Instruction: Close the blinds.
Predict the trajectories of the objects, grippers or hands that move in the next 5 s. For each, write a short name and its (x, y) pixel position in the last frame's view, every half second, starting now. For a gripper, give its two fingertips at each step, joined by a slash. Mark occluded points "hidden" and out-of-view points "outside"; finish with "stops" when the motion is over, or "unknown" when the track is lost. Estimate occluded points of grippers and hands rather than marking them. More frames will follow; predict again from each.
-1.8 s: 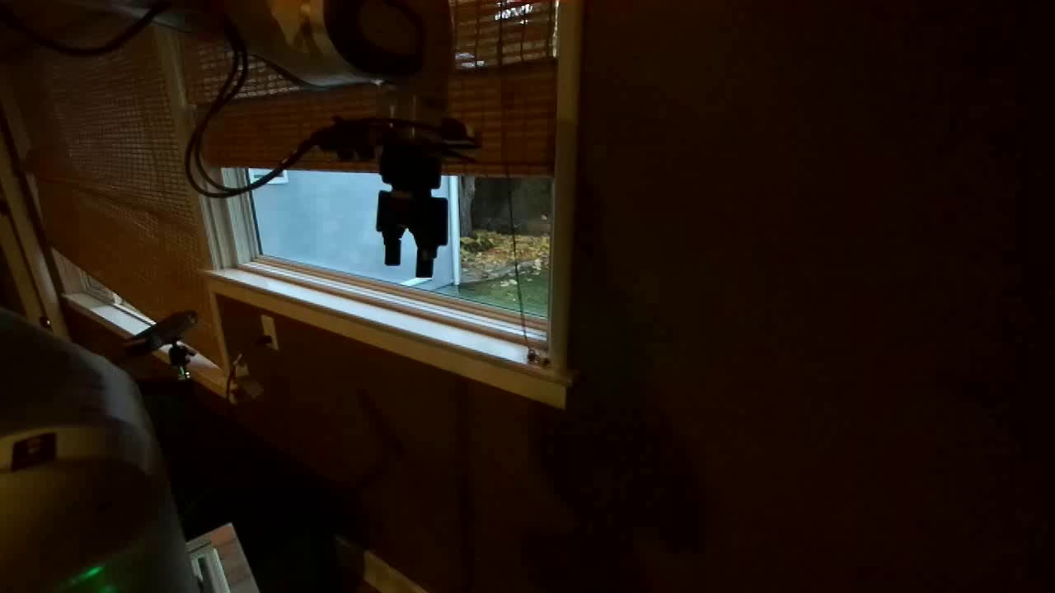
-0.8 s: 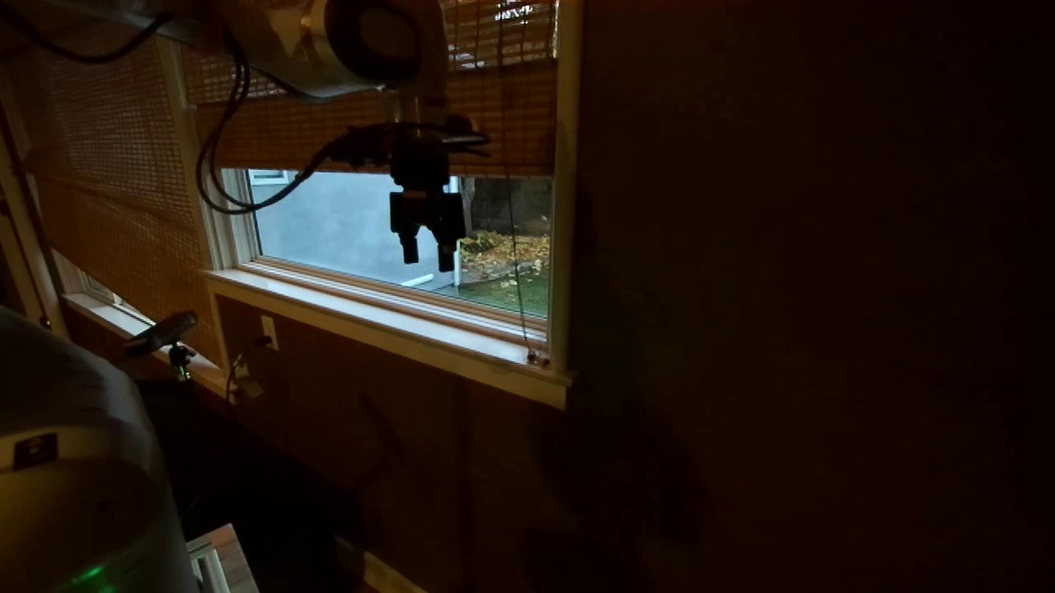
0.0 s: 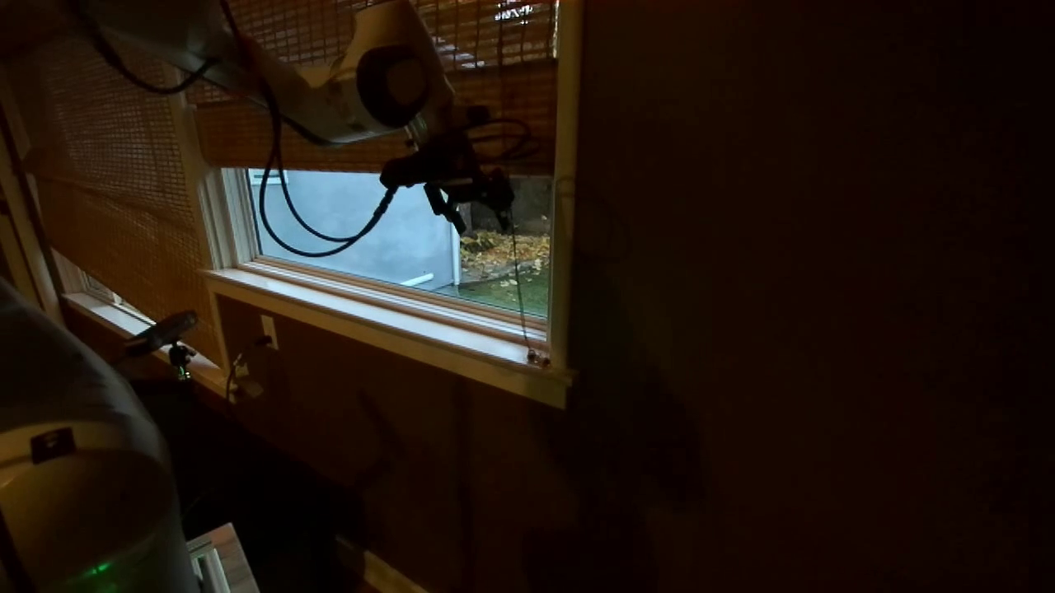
gripper: (505, 226)/(465, 230) (505, 232)/(465, 235) (508, 267)/(470, 268) (516, 298)/(477, 299) (533, 306)/(494, 308) (530, 304)/(500, 305) (523, 301)/(514, 301) (519, 303)/(518, 303) (525, 304)/(507, 304) (525, 306)/(496, 305) (516, 309)/(506, 308)

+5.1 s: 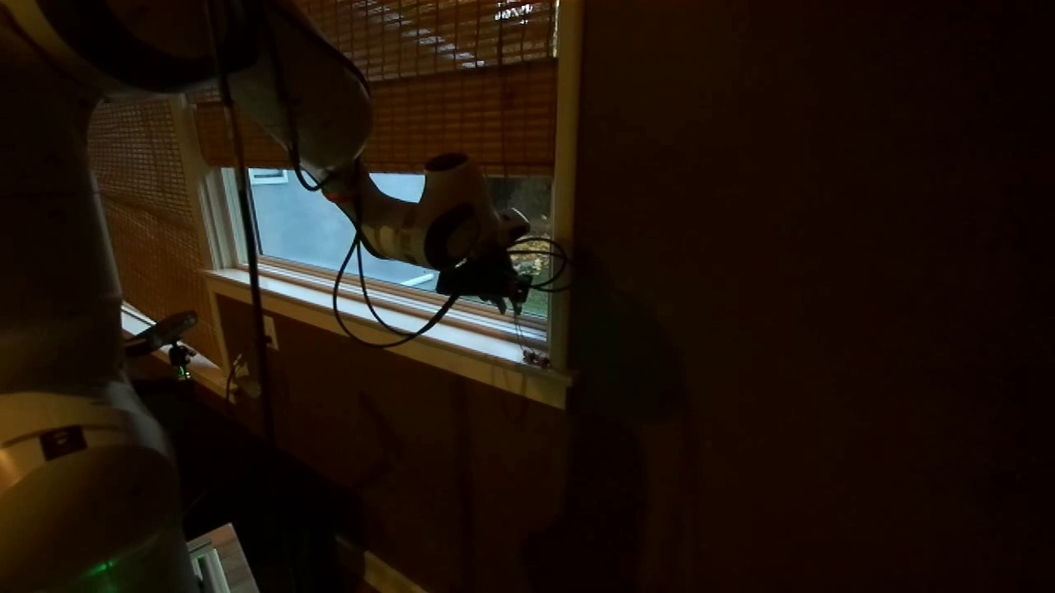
woven bamboo blind: (376, 86) (376, 86) (376, 86) (376, 86) (376, 86) (376, 86) (376, 86) (377, 94) (378, 107) (380, 126) (382, 146)
thin pull cord with tassels: (508, 201) (503, 201) (487, 194) (442, 167) (418, 149) (401, 154) (389, 163) (389, 137) (390, 115) (391, 96) (392, 77)
gripper: (518, 309)/(504, 308) (511, 309)/(511, 309) (493, 298)/(492, 298) (401, 250)/(399, 249) (365, 225)/(363, 224) (331, 256)/(330, 255) (325, 260)/(324, 260) (334, 252)/(333, 251) (346, 208)/(345, 207) (354, 161)/(352, 160) (362, 136)/(360, 135)

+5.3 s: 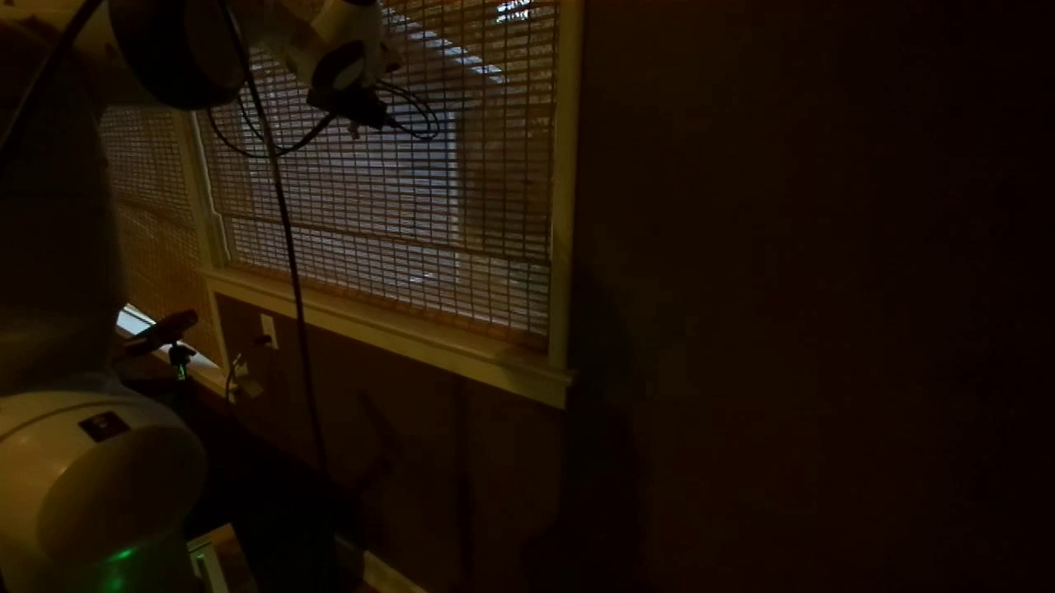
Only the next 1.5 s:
thin pull cord with tassels: (392, 68) (388, 63) (397, 81) (406, 89)
gripper: (359, 126)/(357, 125) (356, 106)/(353, 104) (368, 159)/(343, 148) (352, 178)/(316, 167)

